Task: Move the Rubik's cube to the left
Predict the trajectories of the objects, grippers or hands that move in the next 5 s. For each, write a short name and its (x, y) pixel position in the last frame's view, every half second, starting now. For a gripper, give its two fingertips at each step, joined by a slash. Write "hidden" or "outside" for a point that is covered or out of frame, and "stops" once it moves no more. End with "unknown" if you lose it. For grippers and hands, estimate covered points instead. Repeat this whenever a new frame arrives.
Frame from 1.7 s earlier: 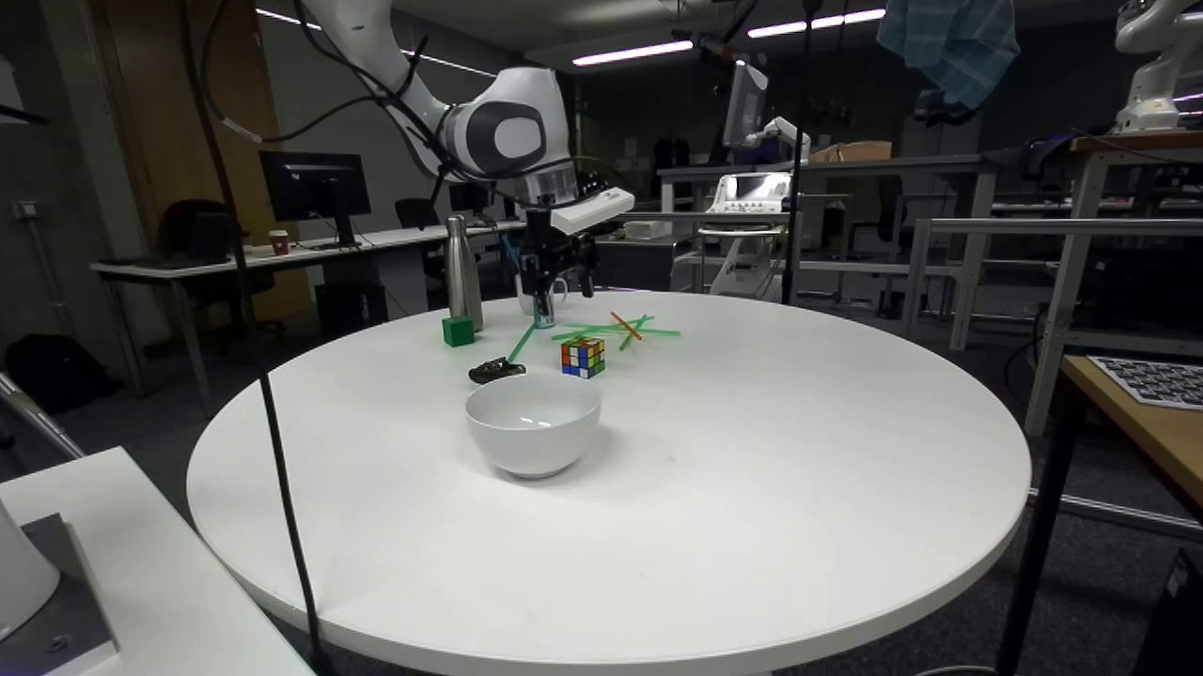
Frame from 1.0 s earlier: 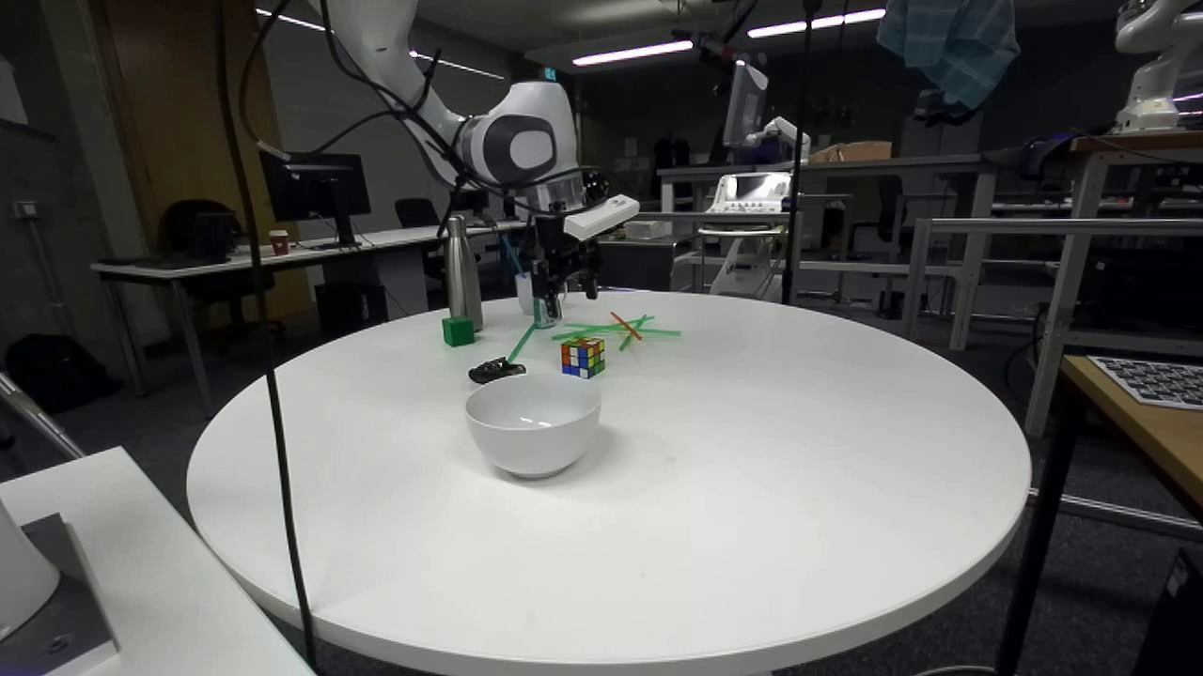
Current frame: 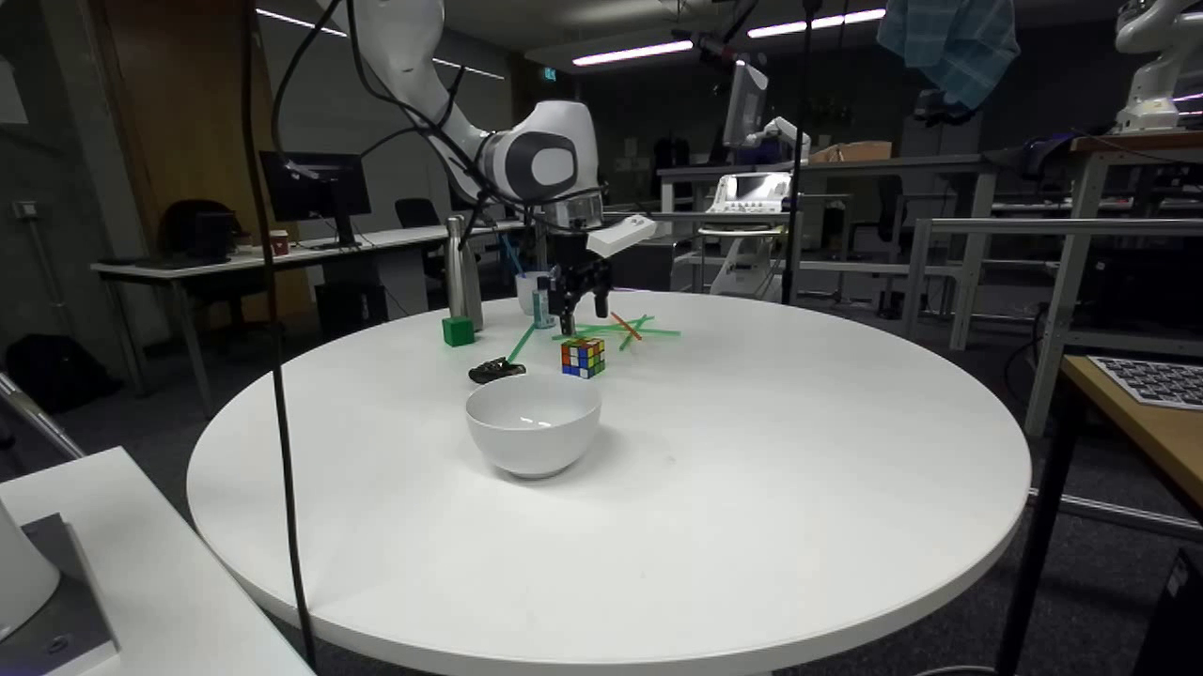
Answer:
Rubik's cube: (583, 357) (583, 357) (583, 357) (583, 357) (580, 357) (575, 357) (574, 355) (578, 338) (572, 313) (545, 298) (511, 294)
gripper: (602, 318)/(572, 337) (599, 325)/(569, 343) (596, 335)/(566, 352) (592, 340)/(561, 356) (589, 346)/(558, 360) (585, 352)/(562, 362) (584, 353)/(565, 362) (588, 334)/(570, 343) (584, 302)/(565, 313) (555, 291)/(533, 301) (522, 288)/(498, 297)

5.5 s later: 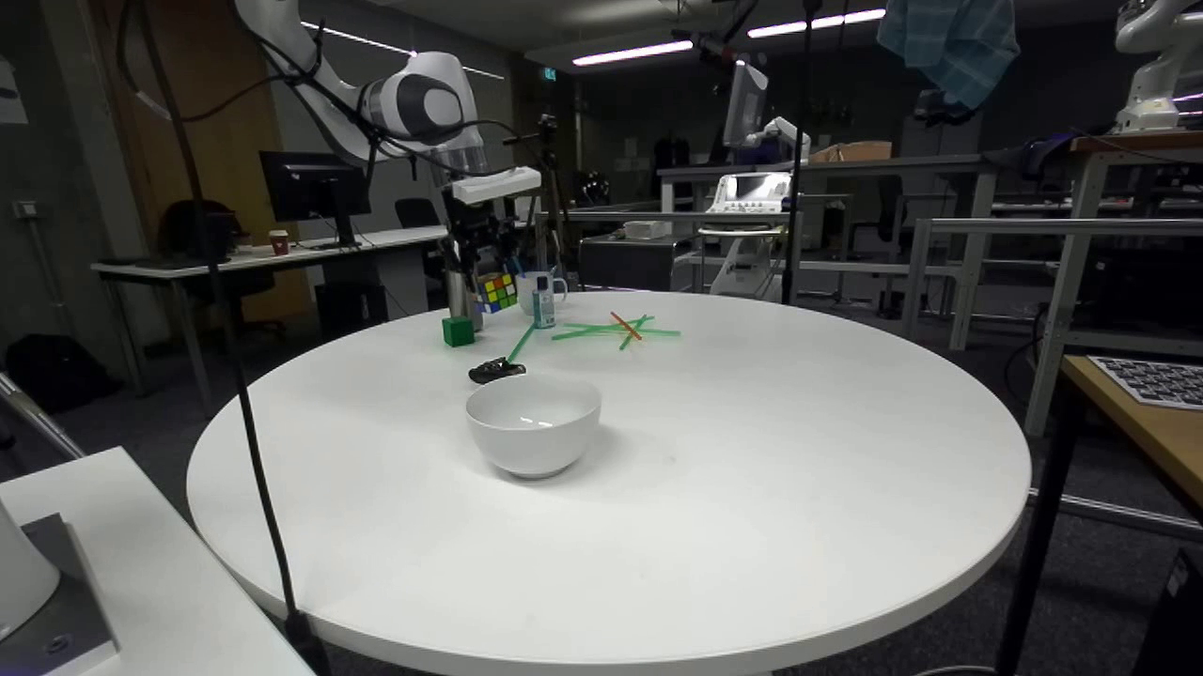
Rubik's cube: (494, 291) (486, 291) (470, 295) (454, 302) (451, 312) (452, 325) (455, 336) (457, 345) (461, 353) stops
gripper: (506, 284)/(480, 294) (499, 281)/(472, 291) (484, 288)/(455, 296) (463, 288)/(434, 293) (462, 301)/(432, 305) (467, 319)/(437, 322) (470, 332)/(441, 334) (473, 340)/(444, 341) (477, 348)/(448, 348) (487, 342)/(440, 343) (498, 326)/(452, 328)

